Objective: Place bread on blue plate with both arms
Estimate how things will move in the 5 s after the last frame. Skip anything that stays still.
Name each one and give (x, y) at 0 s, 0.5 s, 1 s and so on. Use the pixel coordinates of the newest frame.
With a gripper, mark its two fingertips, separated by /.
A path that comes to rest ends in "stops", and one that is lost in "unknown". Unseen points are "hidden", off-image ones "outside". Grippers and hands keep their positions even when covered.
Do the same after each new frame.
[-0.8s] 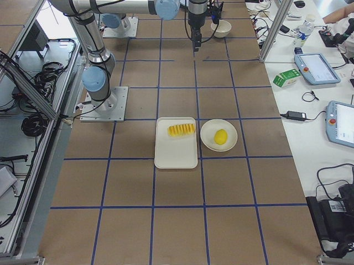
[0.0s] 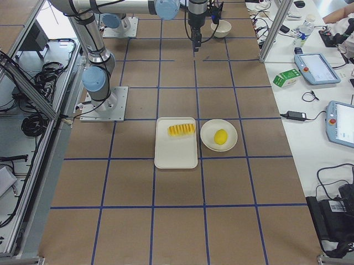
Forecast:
ridged yellow bread: (181, 130) (181, 130) (181, 130) (181, 130) (181, 130) (181, 130) (181, 130) (182, 130) (182, 129) (183, 126) (186, 120)
black robot gripper: (196, 52)/(196, 48) (196, 52)/(196, 48) (196, 52)/(196, 48) (195, 54)/(195, 50) (192, 66)/(192, 61) (188, 91)/(188, 86) (183, 117)/(183, 111) (181, 134)/(181, 127) (181, 132)/(181, 127) (183, 129)/(183, 124) (185, 122)/(185, 118)

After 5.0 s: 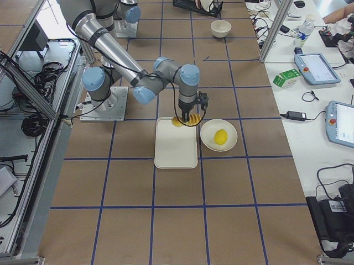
ridged yellow bread: (186, 120) (196, 102) (203, 87) (205, 74) (202, 67) (199, 61) (195, 55) (193, 52) (192, 54) stops
black robot gripper: (185, 122)/(185, 118) (196, 104)/(196, 100) (202, 88)/(202, 84) (204, 75)/(204, 71) (201, 68)/(201, 65) (198, 62)/(198, 59) (194, 56)/(194, 53) (192, 54)/(192, 50) (196, 53)/(196, 49) (200, 52)/(200, 49) (196, 52)/(196, 48)

